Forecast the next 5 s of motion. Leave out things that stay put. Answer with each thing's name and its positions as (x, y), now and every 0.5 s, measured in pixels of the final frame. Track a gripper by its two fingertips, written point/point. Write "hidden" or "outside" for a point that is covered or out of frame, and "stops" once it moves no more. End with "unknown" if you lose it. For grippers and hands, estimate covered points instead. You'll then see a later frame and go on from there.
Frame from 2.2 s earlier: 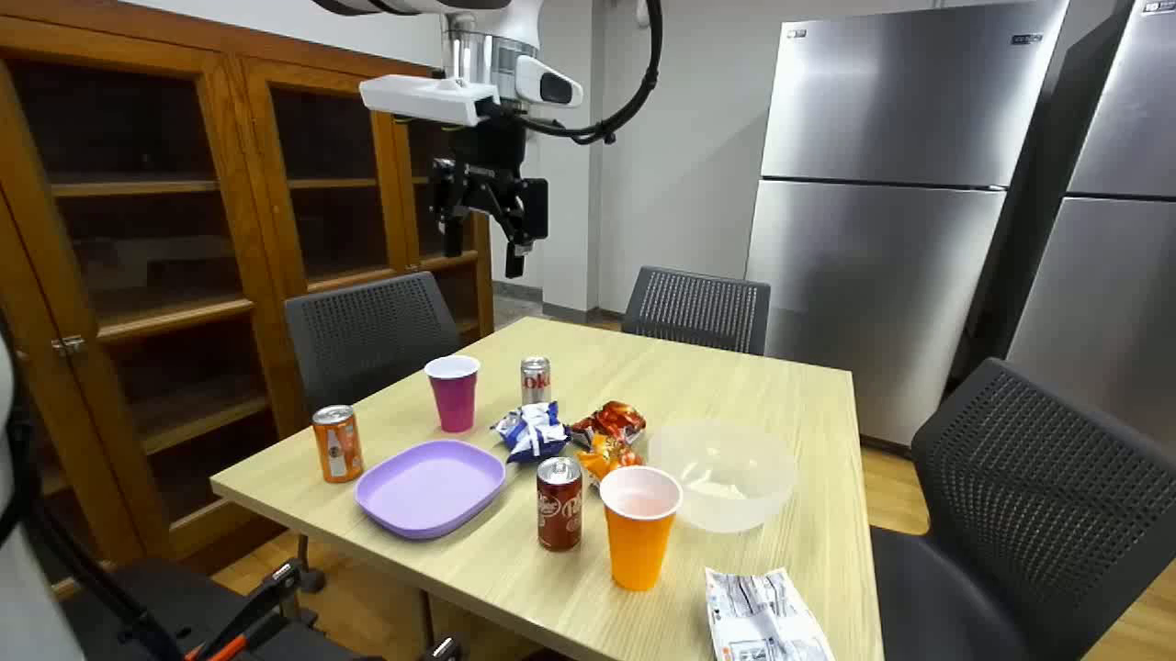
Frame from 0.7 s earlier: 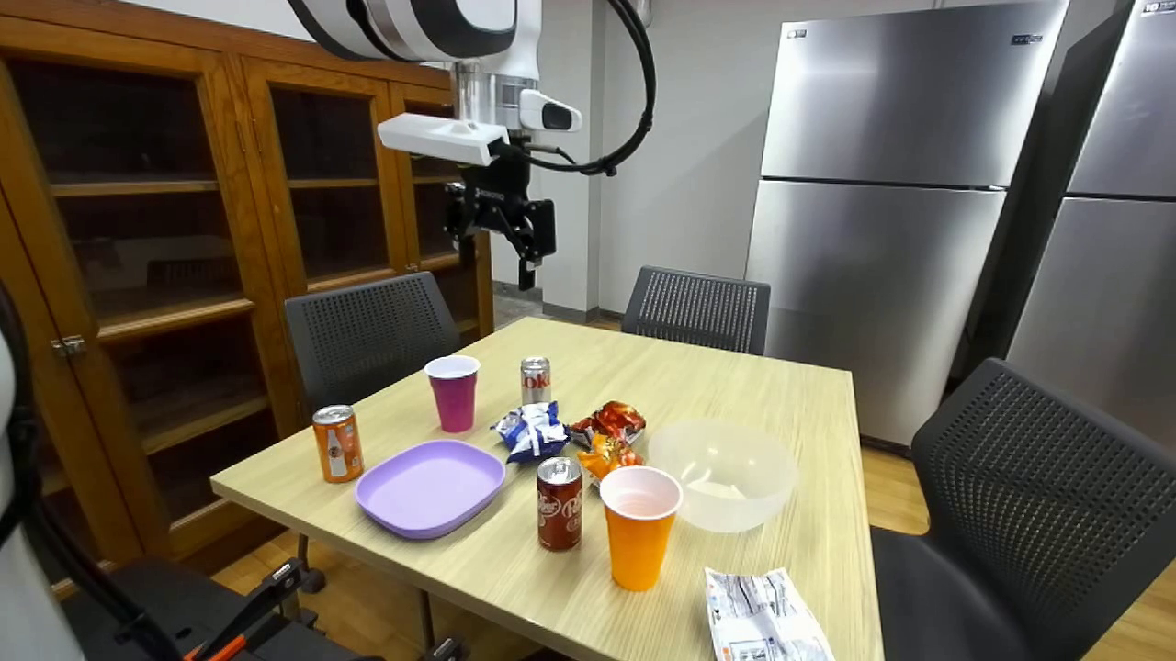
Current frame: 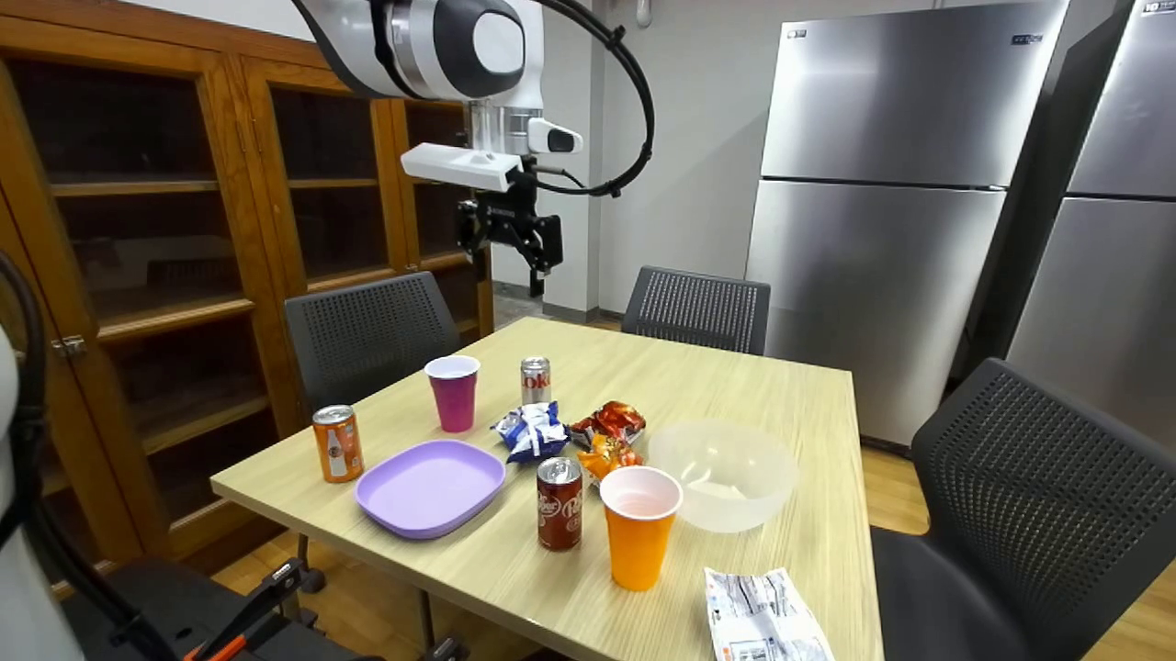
silver Diet Coke can: (535, 384) (535, 384) (535, 384) (535, 384) (535, 384) (535, 384) (535, 384) (535, 384) (534, 381) (532, 364) (526, 348)
gripper: (538, 295)/(483, 282) (546, 301)/(495, 290) (554, 313)/(505, 304) (550, 327)/(505, 319) (548, 346)/(506, 337) (550, 360)/(511, 352) (554, 371)/(516, 363) (555, 375)/(519, 367) (549, 376)/(524, 370) (549, 352)/(524, 347) (544, 336)/(518, 331)

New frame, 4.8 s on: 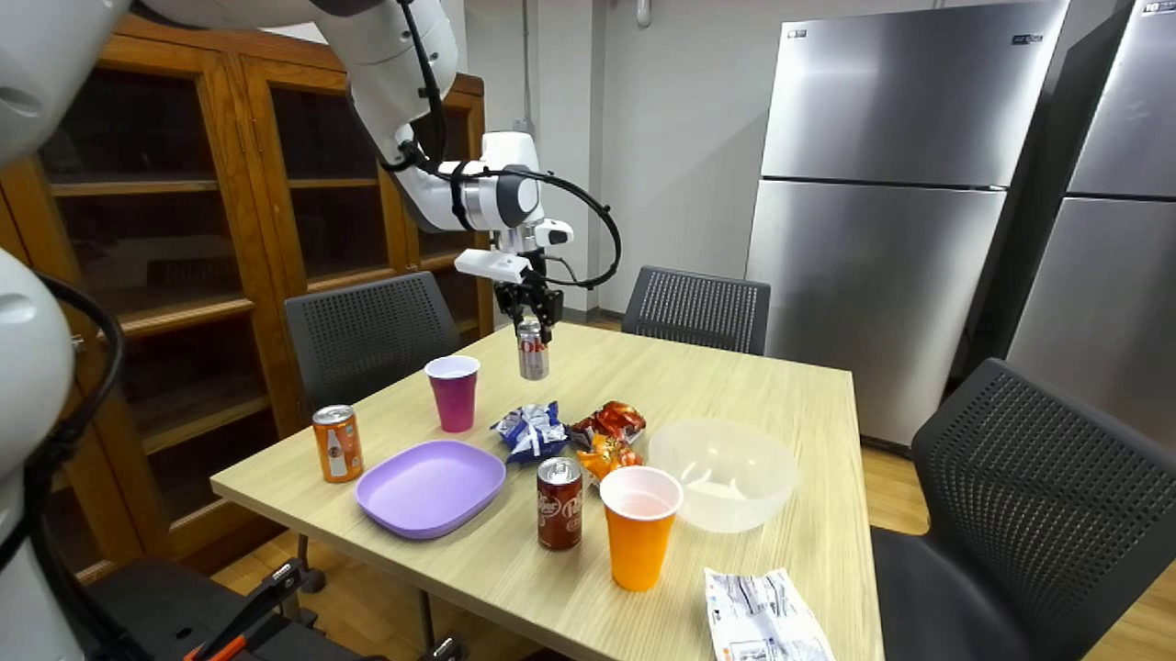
silver Diet Coke can: (531, 351) (519, 347) (500, 369) (480, 399) (469, 420) (468, 434) (466, 447) stops
gripper: (547, 341)/(522, 335) (535, 337)/(509, 330) (518, 359)/(489, 352) (497, 388)/(465, 382) (486, 407)/(454, 401) (486, 419)/(455, 413) (484, 433)/(454, 426) (485, 432)/(444, 423) (485, 399)/(439, 391) (461, 364)/(413, 358) (420, 350)/(369, 347)

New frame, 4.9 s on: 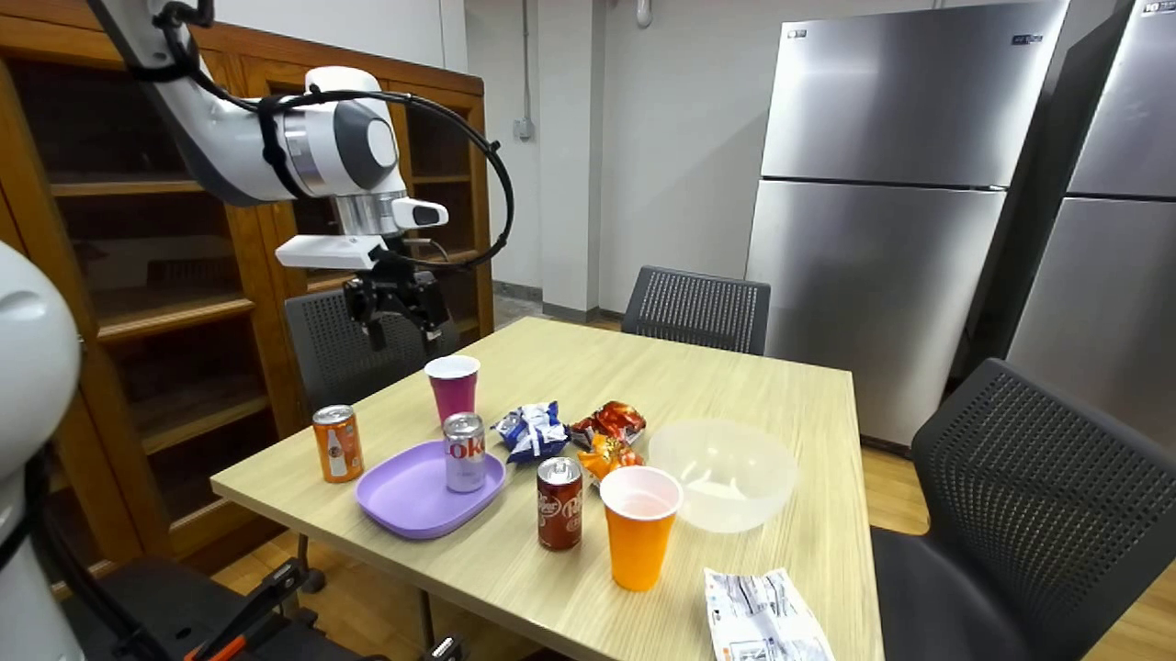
orange soda can: (338, 444) (338, 444) (338, 444) (338, 444) (338, 444) (338, 444) (338, 444) (339, 444) (346, 437) (360, 419) (376, 405)
gripper: (432, 352)/(381, 348) (379, 351)/(327, 349) (343, 367)/(292, 365) (359, 381)/(314, 378) (367, 400)/(323, 395) (367, 410)/(324, 406) (363, 420)/(319, 415) (357, 428)/(316, 424) (354, 427)/(325, 425) (364, 400)/(336, 396) (387, 395)/(362, 389)

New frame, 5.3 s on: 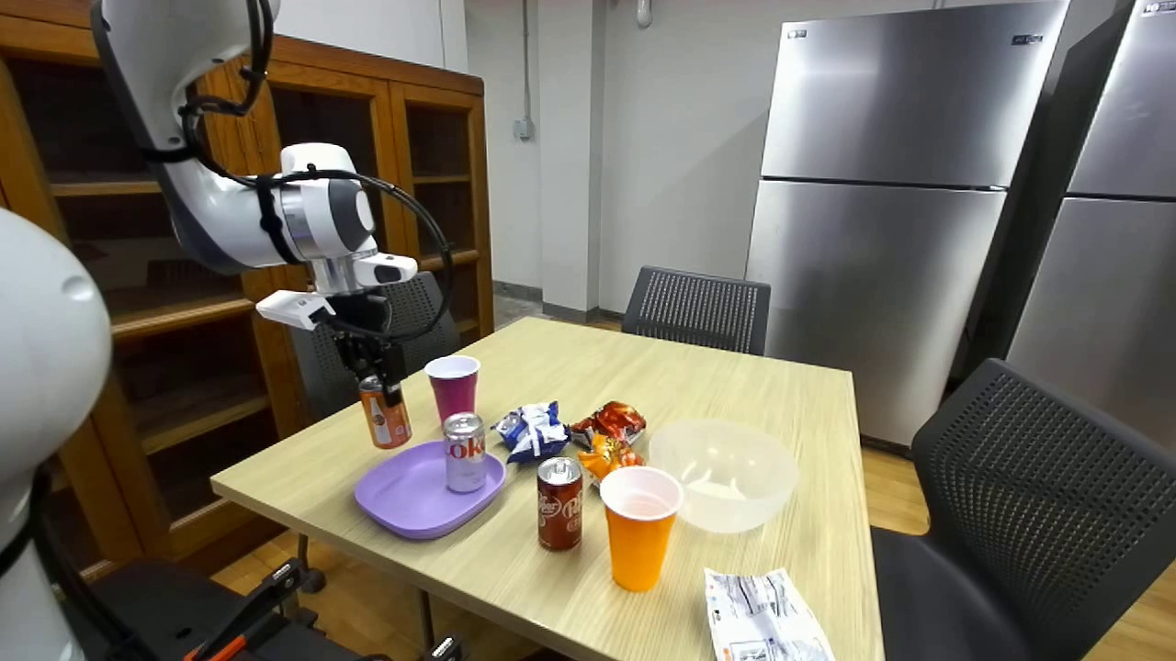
orange soda can: (386, 411) (393, 427) (399, 442) (398, 452) (396, 457) stops
gripper: (395, 402)/(371, 395) (403, 417)/(381, 409) (407, 432)/(386, 423) (407, 440)/(389, 429) (405, 446)/(387, 435) (412, 439)/(386, 423) (422, 407)/(396, 390) (441, 382)/(414, 364) (491, 383)/(458, 364) (553, 397)/(513, 377) (576, 406)/(532, 384)

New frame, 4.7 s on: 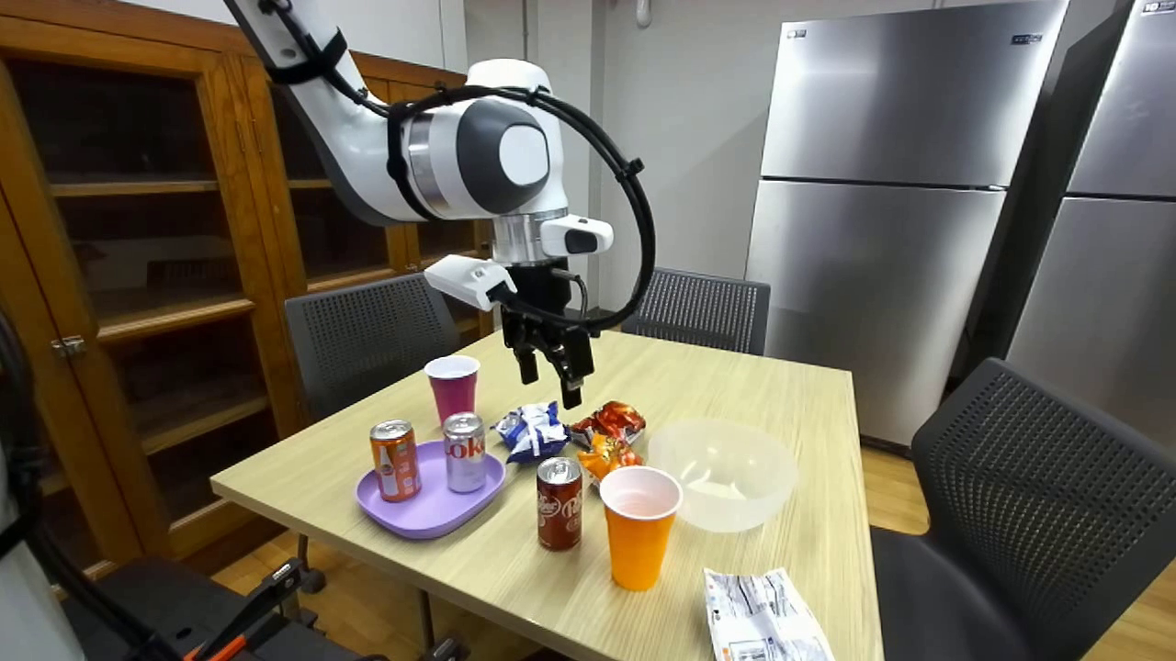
maroon Dr Pepper can: (559, 505) (559, 505) (559, 505) (559, 505) (560, 505) (560, 505) (560, 505) (559, 504) (544, 495) (521, 482) (499, 470)
gripper: (573, 404)/(530, 383) (576, 406)/(532, 385) (572, 441)/(528, 419) (580, 476)/(537, 451) (577, 500)/(536, 472) (582, 494)/(544, 465) (585, 493)/(547, 464) (573, 500)/(547, 479) (562, 501)/(536, 481) (533, 503)/(504, 482) (514, 465)/(482, 449)

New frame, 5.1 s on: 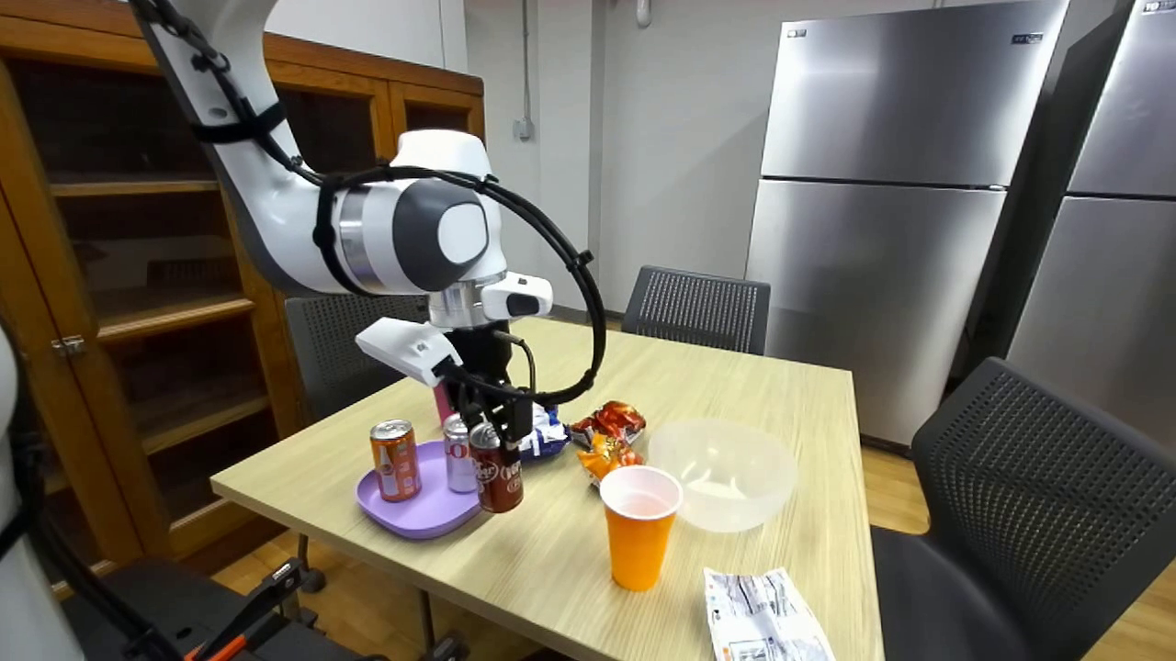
maroon Dr Pepper can: (496, 468) (459, 453) (434, 451) (421, 462) (420, 473) (426, 477) (430, 480) stops
gripper: (510, 460)/(478, 445) (474, 441)/(439, 429) (451, 437)/(415, 427) (437, 451)/(400, 442) (435, 461)/(397, 454) (440, 466)/(402, 459) (448, 466)/(411, 459) (460, 459)/(406, 450) (462, 449)/(408, 439) (470, 420)/(418, 407) (506, 390)/(453, 378)

